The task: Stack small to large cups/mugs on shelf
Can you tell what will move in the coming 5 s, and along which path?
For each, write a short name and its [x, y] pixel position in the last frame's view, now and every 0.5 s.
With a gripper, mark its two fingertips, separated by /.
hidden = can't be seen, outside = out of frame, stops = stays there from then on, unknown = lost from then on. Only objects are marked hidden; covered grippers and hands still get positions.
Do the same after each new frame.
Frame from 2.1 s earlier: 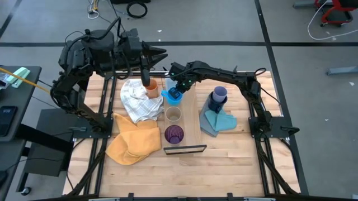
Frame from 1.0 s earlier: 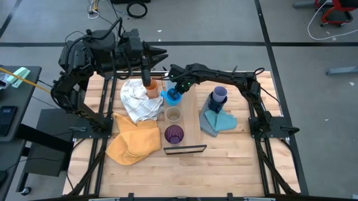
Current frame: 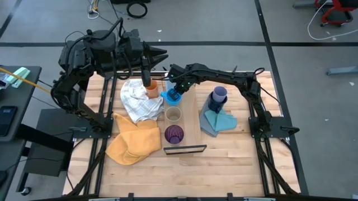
robot's left gripper: [167, 51]/[168, 55] [167, 51]/[168, 55] [167, 52]/[168, 56] [167, 52]/[168, 56] [167, 52]/[168, 56] [161, 48]/[162, 52] [159, 48]/[161, 52] [161, 50]/[163, 54] stops
robot's right gripper: [177, 92]/[178, 91] [177, 92]/[178, 90] [176, 92]/[178, 91] [176, 92]/[179, 90] [175, 87]/[179, 84] [190, 77]/[194, 72] [210, 80]/[214, 78] [214, 92]/[218, 90] [217, 98]/[220, 95] [221, 98]/[225, 94] [220, 100]/[222, 95]

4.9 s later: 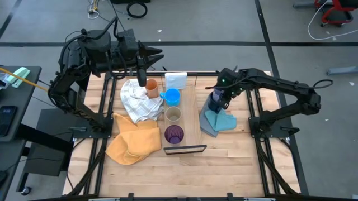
lavender cup: [219, 95] [219, 95] [219, 95] [219, 94] [219, 90] [221, 98] [222, 121] [222, 135] [220, 143] stops
robot's right gripper: [220, 100]/[223, 96] [220, 100]/[222, 96] [220, 99]/[221, 95] [217, 97]/[217, 96] [219, 90]/[219, 90] [225, 98]/[225, 98] [224, 128]/[224, 128] [225, 141]/[225, 141] [223, 144]/[223, 140] [223, 147]/[223, 144] [224, 151]/[224, 148]

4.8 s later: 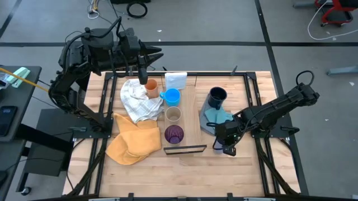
black mug: [217, 98] [217, 98] [217, 98] [217, 98] [215, 99] [215, 98] [214, 98] [213, 97] [207, 93] [199, 95] [196, 95]
robot's right gripper: [223, 148]/[223, 145] [225, 153]/[225, 150] [221, 131]/[221, 127] [213, 100]/[215, 97] [211, 101]/[213, 96] [212, 100]/[215, 96] [211, 100]/[214, 96] [213, 96]/[213, 96] [208, 97]/[208, 96] [200, 101]/[200, 100] [195, 99]/[195, 99]

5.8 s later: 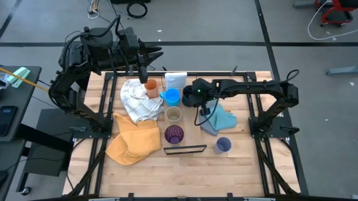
robot's left gripper: [162, 48]/[163, 52] [162, 49]/[163, 53] [162, 49]/[163, 53] [162, 49]/[163, 53] [162, 49]/[163, 53] [161, 51]/[163, 56] [159, 59]/[160, 63] [153, 63]/[156, 66] [149, 75]/[152, 77] [146, 82]/[151, 86] [150, 78]/[154, 81]
robot's right gripper: [192, 101]/[192, 100] [192, 102]/[192, 101] [193, 104]/[192, 99] [191, 101]/[190, 97] [198, 105]/[197, 100] [212, 113]/[212, 107] [215, 116]/[214, 110] [215, 114]/[215, 109] stops

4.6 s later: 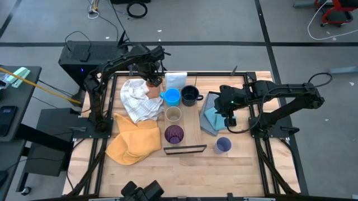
orange cup: [153, 88] [154, 88] [154, 88] [154, 88] [154, 88] [154, 88] [153, 89] [151, 85] [155, 70] [173, 74] [192, 95]
robot's left gripper: [147, 81]/[152, 85] [150, 77]/[155, 80] [151, 75]/[156, 78] [152, 76]/[156, 79] [150, 78]/[154, 81] [150, 80]/[154, 83] [152, 82]/[152, 82] [147, 80]/[147, 80] [146, 68]/[146, 68] [161, 64]/[162, 64] [184, 95]/[184, 95]
robot's right gripper: [216, 113]/[215, 108] [216, 113]/[215, 108] [215, 113]/[215, 108] [214, 113]/[213, 107] [214, 113]/[213, 107] [214, 113]/[213, 107] [214, 112]/[213, 106] [214, 109]/[213, 104] [212, 109]/[212, 104] [215, 91]/[216, 86] [222, 80]/[223, 75]

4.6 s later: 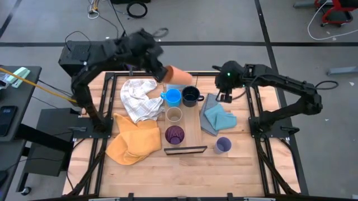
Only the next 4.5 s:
orange cup: [177, 76] [196, 100] [200, 108] [194, 108] [190, 114] stops
robot's left gripper: [166, 70]/[166, 70] [188, 100]/[188, 100] [195, 99]/[195, 99] [188, 103]/[188, 103] [187, 107]/[187, 107] stops
robot's right gripper: [217, 88]/[218, 83] [222, 79]/[224, 74] [226, 76]/[227, 72] stops

